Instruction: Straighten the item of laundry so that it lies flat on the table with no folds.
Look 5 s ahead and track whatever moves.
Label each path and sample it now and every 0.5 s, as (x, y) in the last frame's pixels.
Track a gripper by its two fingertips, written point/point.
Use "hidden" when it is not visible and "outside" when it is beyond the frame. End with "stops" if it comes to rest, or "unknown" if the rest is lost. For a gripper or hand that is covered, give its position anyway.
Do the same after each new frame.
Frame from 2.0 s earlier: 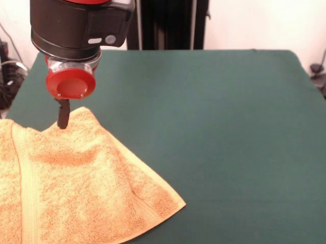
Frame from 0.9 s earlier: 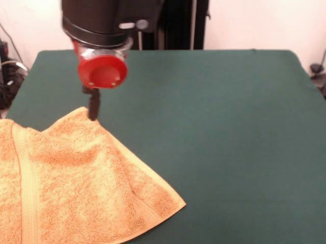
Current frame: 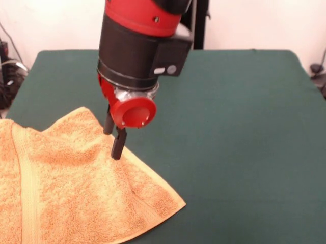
red gripper with black fingers: (116, 159)/(107, 133) (119, 164)/(112, 140) (119, 163)/(112, 139) (126, 159)/(119, 136) (129, 147)/(126, 127) (130, 151)/(125, 130) (142, 160)/(133, 139) (144, 159)/(133, 139) (135, 159)/(125, 139) (124, 159)/(114, 140) (107, 157)/(98, 141)

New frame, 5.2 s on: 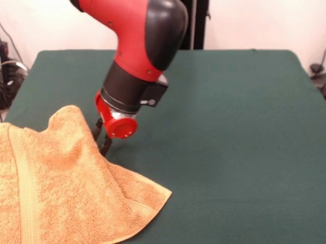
red gripper with black fingers: (100, 156)/(92, 141) (88, 153)/(84, 144) (99, 155)/(97, 149) (117, 152)/(114, 147) (141, 130)/(139, 125) (148, 124)/(146, 119) (126, 148)/(123, 143) (118, 156)/(113, 145) (111, 158)/(105, 144) (101, 159)/(96, 144) (89, 155)/(86, 144)

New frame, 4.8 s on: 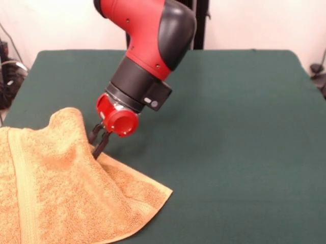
orange towel: (64, 186) (62, 187) (65, 186) (103, 170) (148, 161) (154, 163) (154, 169) stops
red gripper with black fingers: (94, 158)/(89, 143) (83, 151)/(80, 146) (91, 155)/(89, 149) (158, 125)/(157, 120) (210, 113)/(208, 107) (213, 112)/(210, 105) (211, 110)/(204, 97) (198, 91)/(193, 76) (139, 71)/(139, 55) (34, 62)/(43, 44) (0, 90)/(9, 69)

